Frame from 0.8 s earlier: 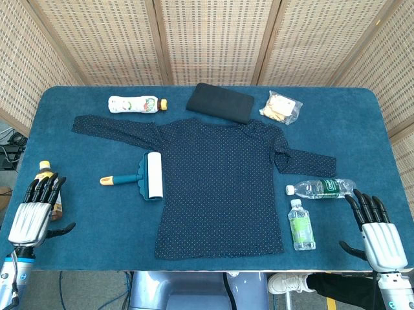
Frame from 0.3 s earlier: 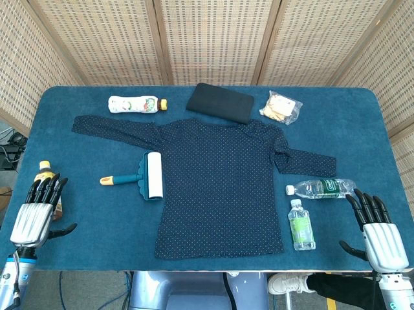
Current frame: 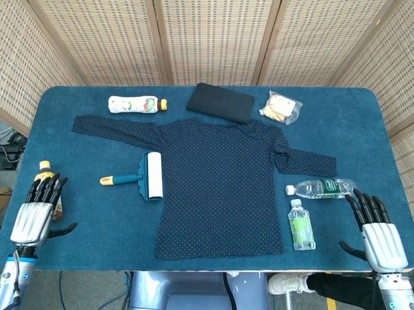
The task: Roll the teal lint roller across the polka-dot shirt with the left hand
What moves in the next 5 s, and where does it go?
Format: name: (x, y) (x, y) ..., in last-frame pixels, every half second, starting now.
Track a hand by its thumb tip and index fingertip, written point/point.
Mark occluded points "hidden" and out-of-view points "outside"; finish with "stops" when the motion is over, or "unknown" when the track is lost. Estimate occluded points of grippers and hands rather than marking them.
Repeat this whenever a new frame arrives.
teal lint roller: (141, 177) (141, 177) (141, 177) (141, 177) (141, 177) (141, 177) (141, 177) (139, 170) (154, 167) (164, 172) (177, 176)
left robot hand: (76, 224)/(67, 178) (80, 213)/(71, 167) (96, 191)/(95, 163) (106, 189)/(105, 166) (114, 188)/(114, 168) (118, 189)/(119, 171) (121, 189)/(120, 174) (118, 182)/(118, 169) (131, 174)/(134, 161) (142, 178)/(146, 165) (155, 181)/(161, 168)
right robot hand: (340, 242)/(345, 195) (339, 243)/(345, 196) (339, 243)/(345, 196) (340, 241)/(347, 194) (341, 239)/(348, 193) (342, 239)/(349, 193) (342, 239)/(350, 192) (342, 238)/(351, 192) (348, 235)/(358, 189) stops

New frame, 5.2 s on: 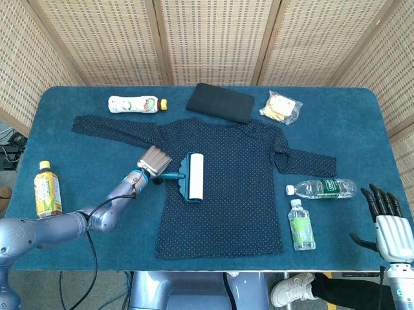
teal lint roller: (183, 176) (201, 180) (185, 180) (171, 180) (192, 183) (202, 183) (181, 180) (151, 174) (135, 171) stops
left robot hand: (161, 182)/(168, 169) (179, 184)/(187, 172) (164, 185)/(172, 171) (149, 186)/(156, 171) (170, 188)/(178, 174) (180, 189)/(188, 174) (159, 187)/(166, 172) (130, 184)/(135, 167) (117, 182)/(122, 155) (109, 188)/(111, 147) (97, 201)/(91, 156)
right robot hand: (351, 234)/(361, 189) (352, 233)/(363, 188) (347, 236)/(356, 190) (343, 239)/(352, 192) (346, 237)/(356, 190) (347, 237)/(356, 190) (343, 238)/(352, 192) (338, 241)/(344, 195) (336, 243)/(341, 196) (339, 241)/(345, 194) (343, 238)/(351, 192)

